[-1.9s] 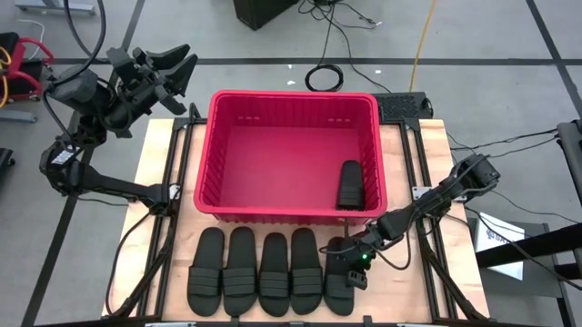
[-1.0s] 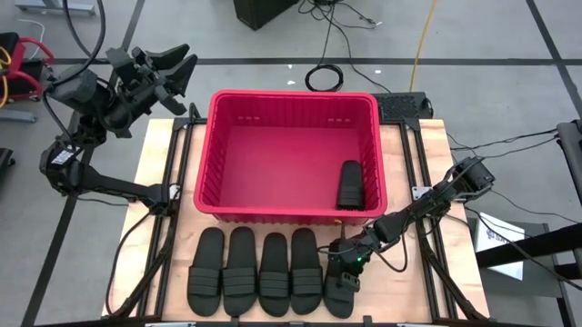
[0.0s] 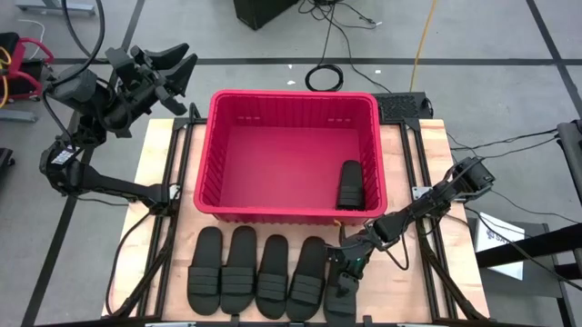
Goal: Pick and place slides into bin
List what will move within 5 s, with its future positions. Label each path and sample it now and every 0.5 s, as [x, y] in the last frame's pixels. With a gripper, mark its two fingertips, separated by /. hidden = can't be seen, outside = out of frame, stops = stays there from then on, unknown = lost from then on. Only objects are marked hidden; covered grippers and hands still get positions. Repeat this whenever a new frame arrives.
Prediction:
black slide sandal: [340, 287] [341, 288] [330, 266] [317, 202] [308, 120] [360, 39] [367, 54] [360, 97] [350, 114] [347, 125] [359, 151]
left gripper: [188, 45]/[197, 56] [188, 45]/[197, 56] [188, 45]/[197, 56] [189, 43]/[197, 54] [189, 39]/[197, 49] [185, 37]/[195, 46] [179, 33]/[190, 41] stops
right gripper: [327, 271]/[349, 283] [326, 270]/[349, 284] [316, 247]/[338, 261] [308, 187]/[326, 203] [307, 113]/[318, 133] [359, 44]/[365, 65] [362, 48]/[371, 71] [354, 82]/[371, 99] [342, 96]/[362, 110] [340, 107]/[361, 120] [349, 138]/[370, 148]

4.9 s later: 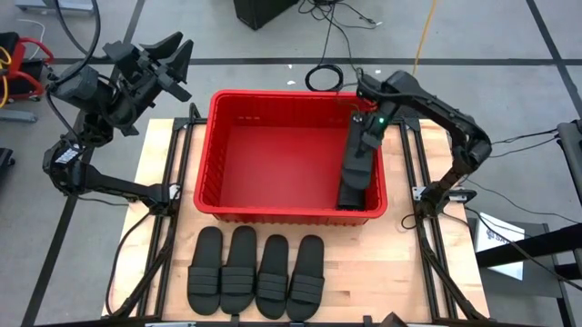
right gripper: [350, 137]/[370, 147] [347, 140]/[368, 150] [342, 141]/[363, 151] [340, 143]/[362, 151] [341, 144]/[363, 151] [343, 144]/[364, 152] [344, 145]/[365, 153] [342, 144]/[366, 151] [317, 119]/[332, 125] [293, 96]/[301, 102] [285, 90]/[292, 98]

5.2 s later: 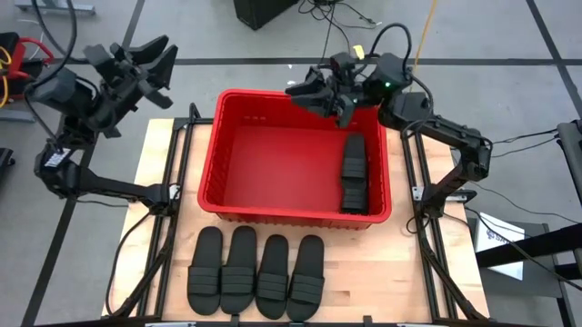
left gripper: [167, 37]/[176, 46] [174, 52]/[179, 64] [177, 53]/[184, 66] [178, 53]/[185, 66] [183, 53]/[190, 67] [185, 55]/[192, 69] [191, 61]/[197, 75] [194, 64]/[200, 78] stops
right gripper: [286, 91]/[293, 100] [278, 134]/[286, 147] [283, 171]/[287, 185] [300, 202]/[302, 215] [305, 237]/[312, 248] [306, 255]/[322, 267] [302, 262]/[320, 274] [297, 266]/[317, 278] [296, 269]/[316, 281] [297, 267]/[318, 279] [300, 261]/[323, 273]

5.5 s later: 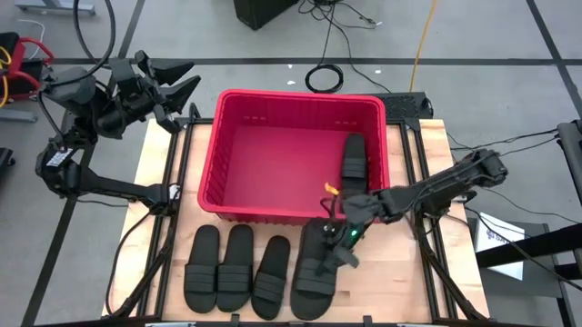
black slide sandal: [315, 270] [308, 222] [305, 154] [331, 94] [352, 61] [331, 113] [327, 141] [324, 163] [321, 174] [321, 180] [324, 182]
left gripper: [194, 64]/[200, 77] [185, 48]/[193, 61] [185, 42]/[194, 53] [191, 41]/[201, 52] [198, 41]/[208, 52] stops
right gripper: [304, 254]/[328, 266] [299, 206]/[322, 219] [300, 142]/[318, 158] [325, 88]/[339, 108] [346, 56]/[357, 78] [326, 98]/[345, 114] [319, 126]/[340, 137] [314, 150]/[336, 158] [310, 165]/[333, 173] [311, 172]/[333, 180] [314, 176]/[335, 183]

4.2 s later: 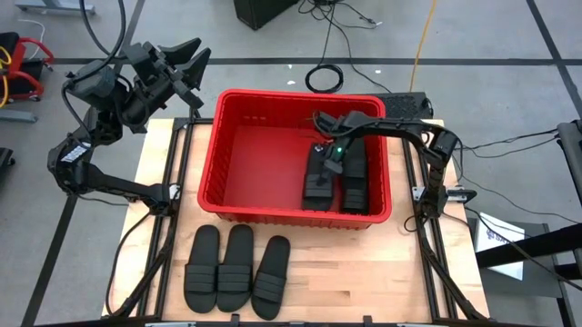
black slide sandal: [319, 178] [322, 181] [325, 183] [325, 186] [325, 188] stops
left gripper: [200, 39]/[210, 49] [200, 39]/[210, 49] [200, 39]/[210, 49] [201, 40]/[211, 50] [202, 41]/[212, 52] [203, 42]/[213, 53] [203, 42]/[213, 53] [204, 43]/[214, 54] [202, 43]/[212, 55] [197, 57]/[206, 71] [210, 92]/[210, 110]
right gripper: [309, 170]/[332, 178] [312, 173]/[334, 181] [315, 177]/[336, 184] [315, 178]/[337, 185] [316, 178]/[338, 186] [317, 178]/[339, 185] [320, 172]/[341, 179] [322, 166]/[342, 174] [309, 128]/[318, 136] [297, 112]/[301, 120] [292, 120]/[293, 129]

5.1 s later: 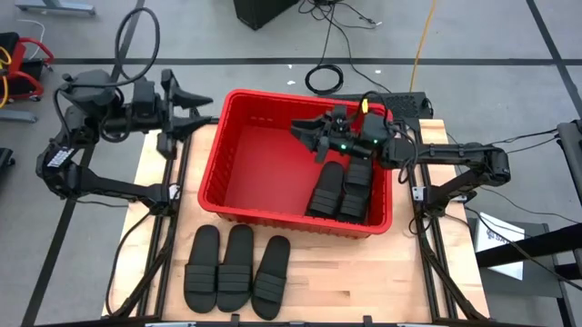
black slide sandal: [360, 167] [360, 167] [360, 167] [360, 167] [360, 167] [357, 162] [355, 157] stops
black slide sandal: [326, 192] [326, 192] [326, 192] [326, 192] [326, 192] [325, 187] [324, 183] stops
black slide sandal: [355, 199] [355, 199] [355, 199] [355, 199] [355, 199] [354, 193] [353, 188] stops
left gripper: [213, 100]/[212, 119] [222, 132]/[219, 151] [231, 164]/[227, 184] [237, 186]/[233, 205] [240, 191]/[236, 210] [240, 197]/[235, 217] [240, 204]/[234, 224] [241, 224]/[231, 241] [250, 251]/[236, 263] [267, 257]/[252, 269] [278, 264]/[256, 273]
right gripper: [291, 123]/[292, 132] [303, 167]/[306, 176] [314, 212]/[319, 220] [323, 237]/[328, 246] [328, 232]/[329, 244] [315, 220]/[318, 233] [301, 209]/[307, 221] [292, 196]/[299, 208] [292, 179]/[296, 193] [293, 170]/[296, 183] [296, 169]/[299, 182]

